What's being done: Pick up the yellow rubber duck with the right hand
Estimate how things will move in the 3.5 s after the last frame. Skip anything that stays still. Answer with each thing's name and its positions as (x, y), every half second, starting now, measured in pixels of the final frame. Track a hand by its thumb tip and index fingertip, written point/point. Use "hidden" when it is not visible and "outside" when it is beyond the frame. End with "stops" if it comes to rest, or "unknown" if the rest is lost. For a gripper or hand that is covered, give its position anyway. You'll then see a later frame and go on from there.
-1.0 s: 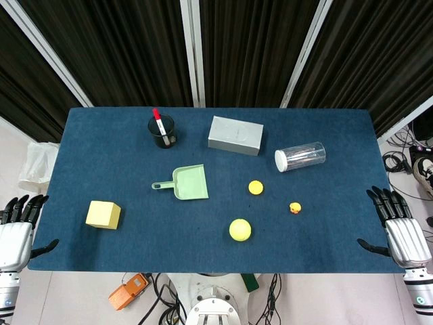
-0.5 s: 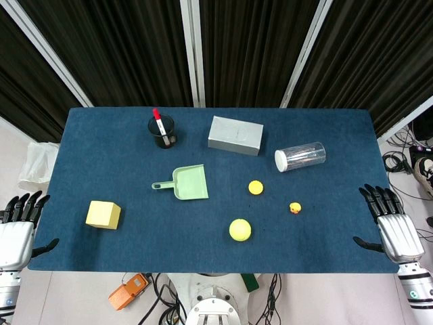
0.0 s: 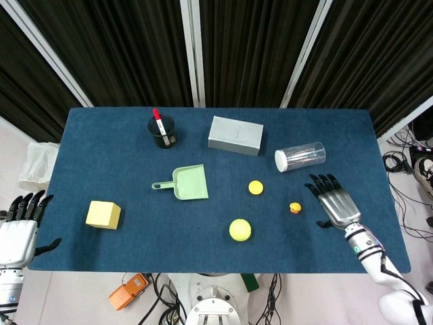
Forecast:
yellow rubber duck: (295, 208) (295, 208) (295, 208) (295, 204) (277, 191) (256, 186) stops
left robot hand: (61, 239)/(53, 196) (60, 241)/(51, 197) (58, 242)/(49, 198) (56, 242)/(46, 199) (57, 241)/(47, 197) (54, 243)/(44, 200) (55, 242)/(45, 198) (57, 240)/(47, 196)
right robot hand: (317, 223)/(305, 185) (301, 217)/(292, 194) (297, 214)/(292, 199) (296, 211)/(292, 196) (280, 198)/(274, 183) (260, 194)/(252, 178) (260, 193)/(250, 175) (291, 184)/(281, 159)

